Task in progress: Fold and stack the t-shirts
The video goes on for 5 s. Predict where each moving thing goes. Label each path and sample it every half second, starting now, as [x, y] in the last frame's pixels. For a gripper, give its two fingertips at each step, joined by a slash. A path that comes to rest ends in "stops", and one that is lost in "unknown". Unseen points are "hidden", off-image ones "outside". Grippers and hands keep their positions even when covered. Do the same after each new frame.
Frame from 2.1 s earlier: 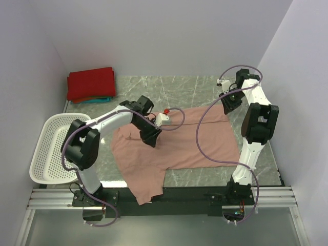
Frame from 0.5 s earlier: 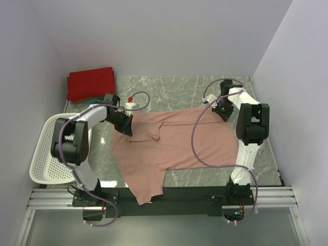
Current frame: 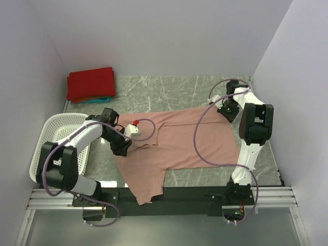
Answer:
robot's left gripper: [125, 149]/[126, 155] [144, 133]/[149, 139] [147, 136]/[152, 139] [147, 136]/[152, 140] [146, 136]/[152, 140] [146, 136]/[151, 140] [145, 139]/[148, 142] [152, 138]/[156, 141] [156, 142]/[157, 143] [155, 140]/[155, 140] [155, 143]/[159, 146]
robot's right gripper: [231, 122]/[231, 122] [226, 117]/[228, 113] [223, 120]/[225, 116] [229, 109]/[233, 106] [223, 112]/[229, 112] [221, 115]/[226, 115] [225, 121]/[225, 121] stops

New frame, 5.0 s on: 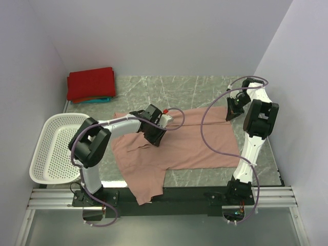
robot's left gripper: [155, 143]/[159, 146] [156, 143]/[156, 143] [150, 141]/[151, 141] [118, 111]/[124, 112] [116, 115]/[123, 115] [116, 117]/[123, 117] [116, 117]/[123, 117] [117, 117]/[121, 117] [117, 118]/[117, 118] stops
robot's right gripper: [227, 121]/[227, 121] [227, 121]/[227, 121] [228, 123]/[228, 123] [229, 110]/[235, 109] [226, 106]/[230, 107] [224, 113]/[227, 113] [225, 114]/[226, 114] [225, 113]/[225, 113] [229, 114]/[229, 114] [227, 116]/[230, 116] [226, 120]/[230, 121]

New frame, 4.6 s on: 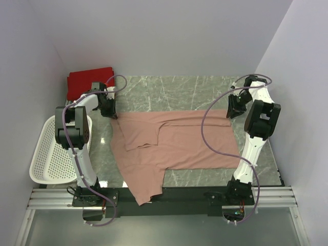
robot's left gripper: [117, 118]/[117, 118] [117, 118]/[117, 118] [117, 118]/[117, 118] [117, 118]/[117, 118] [117, 118]/[117, 118] [117, 118]/[117, 118] [117, 118]/[117, 118] [116, 118]/[116, 118] [140, 108]/[143, 110] [159, 123]/[162, 126] [162, 122]/[164, 124]
robot's right gripper: [227, 117]/[230, 118] [225, 119]/[230, 121] [227, 118]/[231, 120] [227, 120]/[230, 121] [227, 120]/[231, 121] [226, 121]/[229, 122] [227, 124]/[227, 124] [230, 127]/[230, 127] stops

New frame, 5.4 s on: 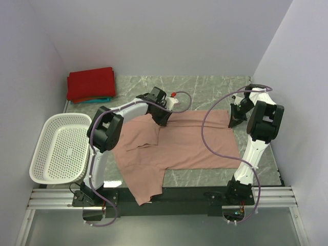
pink t-shirt: [172, 148] [172, 148] [172, 148] [172, 148] [172, 144] [171, 133] [170, 130] stops
robot's left gripper: [165, 125]/[166, 126] [162, 127]/[162, 127] [156, 126]/[158, 128] [127, 122]/[131, 123] [125, 126]/[129, 127] [126, 111]/[131, 112] [111, 87]/[126, 96] [119, 128]/[128, 139] [119, 131]/[127, 143] [119, 134]/[127, 146] [120, 140]/[127, 152]
robot's right gripper: [229, 128]/[229, 128] [229, 128]/[229, 128] [230, 124]/[234, 125] [221, 113]/[223, 112] [224, 116]/[224, 116] [224, 102]/[225, 100] [223, 103]/[233, 92] [233, 152]/[235, 146] [234, 148]/[235, 144] stops

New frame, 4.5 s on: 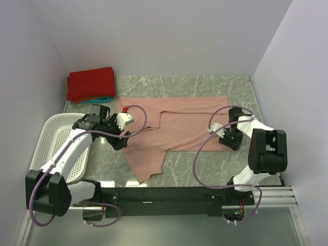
pink t-shirt: [170, 130] [170, 130] [170, 130] [171, 130] [171, 130] [172, 129] [174, 129] [176, 127] [176, 125] stops
robot's left gripper: [119, 134]/[127, 146] [120, 140]/[127, 152] [120, 139]/[127, 151] [125, 148]/[129, 157] [131, 154]/[133, 161] [131, 161]/[131, 161] [128, 158]/[128, 158] [131, 132]/[131, 132] [133, 122]/[133, 122] [130, 121]/[130, 121] [129, 120]/[129, 121]
robot's right gripper: [234, 150]/[236, 145] [234, 149]/[236, 143] [234, 153]/[236, 147] [237, 148]/[237, 148] [237, 148]/[237, 148] [238, 148]/[238, 148] [241, 148]/[241, 148] [240, 134]/[240, 134] [238, 129]/[238, 129] [235, 125]/[235, 125] [233, 125]/[235, 122]

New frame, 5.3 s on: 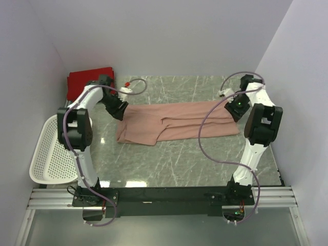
robot's left gripper: [119, 115]/[123, 120] [116, 137]/[123, 140] [116, 136]/[124, 139] [119, 138]/[123, 139] [121, 141]/[121, 141] [119, 147]/[122, 147] [125, 142]/[129, 144] [126, 147]/[132, 147] [128, 147]/[132, 147] stops
robot's right gripper: [236, 122]/[240, 117] [233, 129]/[241, 128] [232, 129]/[238, 130] [235, 131]/[235, 131] [238, 133]/[238, 133] [239, 137]/[246, 136] [206, 121]/[213, 120] [166, 142]/[173, 143] [155, 143]/[162, 145] [154, 147]/[161, 150] [152, 149]/[157, 151]

